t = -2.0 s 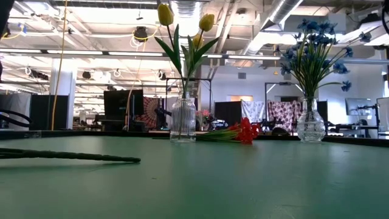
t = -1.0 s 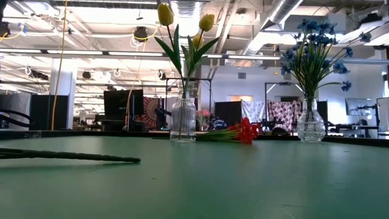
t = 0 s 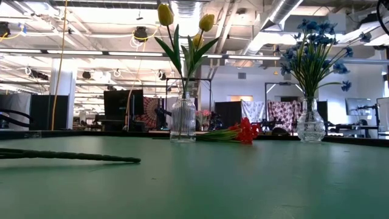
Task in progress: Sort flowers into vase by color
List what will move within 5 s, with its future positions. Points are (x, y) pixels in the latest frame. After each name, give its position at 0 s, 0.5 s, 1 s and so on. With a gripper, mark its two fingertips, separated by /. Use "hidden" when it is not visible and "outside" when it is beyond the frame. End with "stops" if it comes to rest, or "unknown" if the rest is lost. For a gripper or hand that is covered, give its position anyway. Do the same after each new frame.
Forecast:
red poppy bouquet with dark green stem: (53, 155) (53, 155) (53, 155) (53, 155) (53, 155) (53, 155) (53, 155) (52, 149) (47, 120) (50, 91) (89, 62)
robot's left gripper: outside outside outside outside outside (13, 77)/(5, 71) (22, 98)/outside outside outside (83, 85)/(82, 85) outside

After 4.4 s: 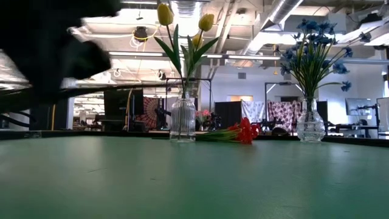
red poppy bouquet with dark green stem: (43, 97) (82, 68) (121, 38) (155, 16) (171, 18) (177, 22) (177, 23) (175, 18) (185, 6) hidden hidden
robot's left gripper: (44, 106)/(43, 105) (194, 1)/(194, 1) outside outside (233, 4)/(233, 4) (230, 12)/(230, 12) (230, 13)/(230, 13) (230, 14)/(230, 14) (226, 2)/outside outside outside
robot's right gripper: outside outside outside outside outside (245, 11)/outside (230, 30)/(222, 10) (226, 24)/(223, 16) (236, 23)/(235, 22) outside outside

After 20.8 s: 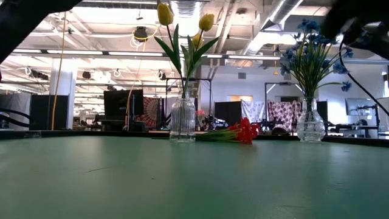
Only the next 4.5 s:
red lily bunch with light green stems: (224, 134) (224, 134) (224, 134) (224, 134) (224, 134) (224, 134) (224, 134) (224, 134) (224, 134) (224, 124)
robot's left gripper: outside (300, 94)/(312, 96) (260, 85)/(267, 87) outside (171, 40)/(174, 38) (180, 95)/(179, 94) (175, 126)/(172, 126) (166, 134)/(163, 134) (160, 144)/(157, 145) (166, 127)/(166, 127)

